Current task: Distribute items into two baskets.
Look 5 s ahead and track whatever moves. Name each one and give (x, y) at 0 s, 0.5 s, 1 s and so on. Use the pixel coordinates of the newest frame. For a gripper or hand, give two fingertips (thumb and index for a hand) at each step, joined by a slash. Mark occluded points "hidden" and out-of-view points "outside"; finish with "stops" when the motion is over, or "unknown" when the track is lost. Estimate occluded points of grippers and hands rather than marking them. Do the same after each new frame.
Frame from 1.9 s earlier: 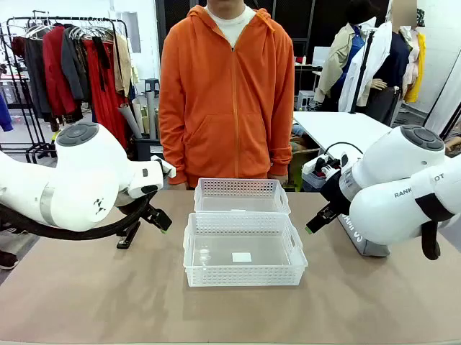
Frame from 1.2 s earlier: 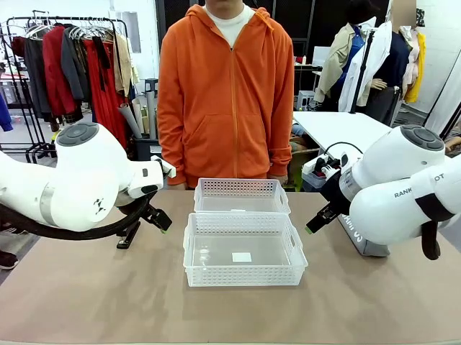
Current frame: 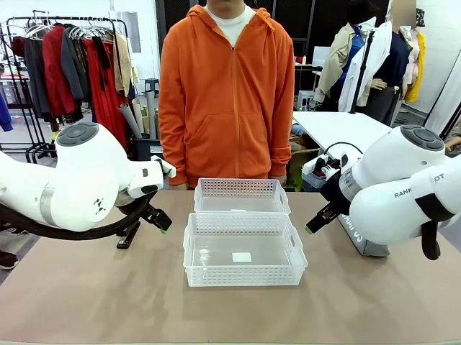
robot's left gripper: (165, 230)/(142, 216) (174, 233)/(150, 219) (178, 224)/(156, 213) (179, 227)/(158, 215) (179, 229)/(157, 216) (174, 230)/(154, 223) (186, 191)/(171, 205) (180, 172)/(171, 196) (183, 175)/(174, 198) (175, 144)/(168, 178) (168, 113)/(167, 149)
robot's right gripper: (328, 215)/(308, 230) (322, 217)/(301, 229) (324, 204)/(302, 210) (324, 203)/(301, 208) (324, 203)/(301, 208) (311, 198)/(289, 192) (306, 183)/(291, 165) (305, 171)/(295, 148) (304, 172)/(296, 148) (302, 155)/(305, 122) (313, 140)/(318, 104)

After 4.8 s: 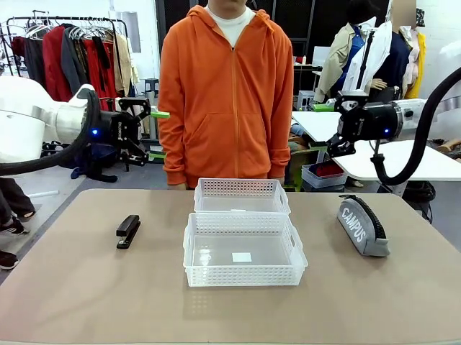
hand on the right: (269, 188)/(273, 196) (269, 189)/(273, 197) (269, 189)/(274, 197) (278, 184)/(288, 194) (293, 176)/(311, 188) (307, 167)/(335, 183) (313, 164)/(344, 180) stops
robot's left gripper: (169, 121)/(166, 156) (166, 105)/(166, 141) (165, 100)/(165, 136) stops
robot's right gripper: (309, 146)/(313, 111) (318, 136)/(323, 100) (318, 136)/(324, 100) (318, 137)/(323, 100) (318, 137)/(323, 100) (318, 137)/(323, 100) (318, 137)/(323, 100) (319, 137)/(323, 102) (342, 139)/(326, 112) (381, 168)/(350, 156) (395, 174)/(361, 166)

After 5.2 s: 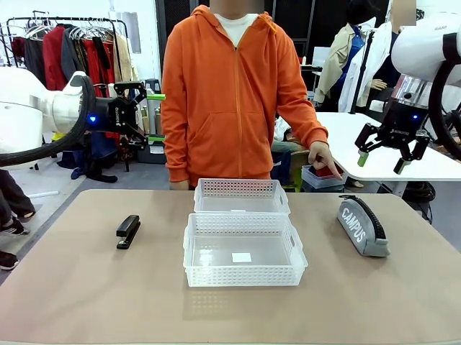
hand on the right: (310, 162)/(341, 180) (310, 162)/(341, 179) (309, 163)/(339, 179) (307, 163)/(336, 180) (306, 163)/(335, 179) stops
robot's right gripper: (395, 173)/(361, 165) (386, 181)/(354, 177) (380, 188)/(351, 187) (380, 203)/(352, 202) (377, 210)/(349, 207) (372, 215)/(344, 212) (374, 215)/(346, 212) (376, 218)/(348, 217) (375, 221)/(347, 220) (371, 219)/(351, 218) (365, 218)/(359, 217)

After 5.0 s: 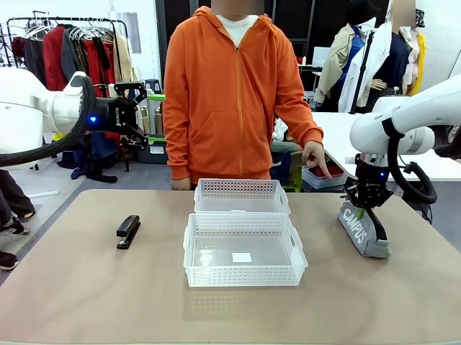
gray CAMPUS pencil case: (364, 229) (370, 221) (375, 213) (381, 198) (383, 167) (381, 142) (379, 131) stops
hand on the right: (304, 162)/(331, 178) (305, 162)/(333, 179) (306, 163)/(334, 180) (308, 163)/(336, 180) (308, 163)/(337, 179) (308, 165)/(335, 178) (301, 168)/(318, 176) (281, 178)/(288, 184) (271, 163)/(278, 174) (267, 150)/(275, 166) (260, 151)/(269, 170)
robot's right gripper: (365, 218)/(359, 217) (364, 221)/(361, 221) (367, 217)/(364, 216) (377, 189)/(374, 188) (378, 153)/(375, 153) (377, 122)/(373, 122) stops

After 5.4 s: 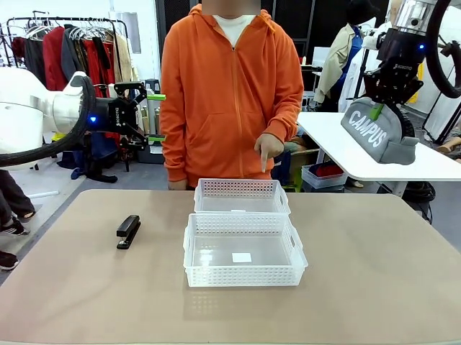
gray CAMPUS pencil case: (379, 131) (373, 129) (349, 113) (323, 111) (307, 111) (303, 115) (287, 125) (276, 128) stops
hand on the left: (186, 194)/(180, 201) (192, 195)/(187, 202) (193, 195)/(187, 202) (192, 194)/(186, 202) (199, 176)/(195, 186) (217, 128)/(212, 124) (223, 121)/(213, 86) (225, 123)/(215, 92) (222, 115)/(212, 84) (222, 113)/(214, 81) (222, 117)/(215, 87)
hand on the right: (256, 151)/(264, 172) (261, 151)/(270, 172) (260, 151)/(268, 172) (258, 152)/(265, 174) (257, 153)/(264, 174) (261, 154)/(268, 169) (278, 179)/(282, 184) (271, 177)/(272, 185) (270, 179)/(273, 187) stops
robot's right gripper: (376, 119)/(373, 118) (370, 117)/(367, 116) (343, 102)/(341, 102) (319, 104)/(318, 104) (302, 102)/(301, 103) (304, 104)/(303, 105) (282, 119)/(283, 120) (273, 122)/(273, 123) stops

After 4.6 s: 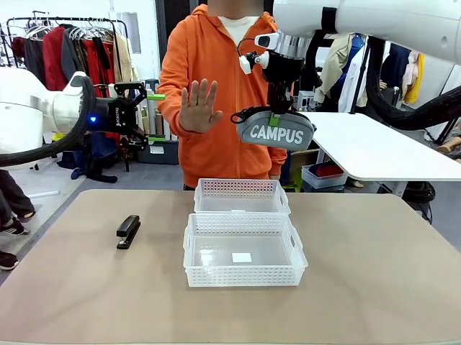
gray CAMPUS pencil case: (274, 129) (274, 129) (274, 129) (274, 129) (274, 129) (269, 137) (261, 148) (252, 160) (249, 172) (249, 178) (247, 185)
hand on the left: (223, 113)/(215, 81) (222, 118)/(215, 88) (217, 136)/(218, 137) (216, 152)/(219, 170) (217, 157)/(219, 179) (217, 157)/(219, 179) stops
robot's right gripper: (272, 123)/(272, 124) (272, 123)/(272, 124) (272, 123)/(272, 124) (272, 123)/(272, 124) (272, 123)/(272, 124) (271, 123)/(272, 124) (262, 139)/(263, 140) (247, 153)/(248, 155) (244, 168)/(244, 170) (244, 171)/(245, 172) (243, 177)/(243, 179)

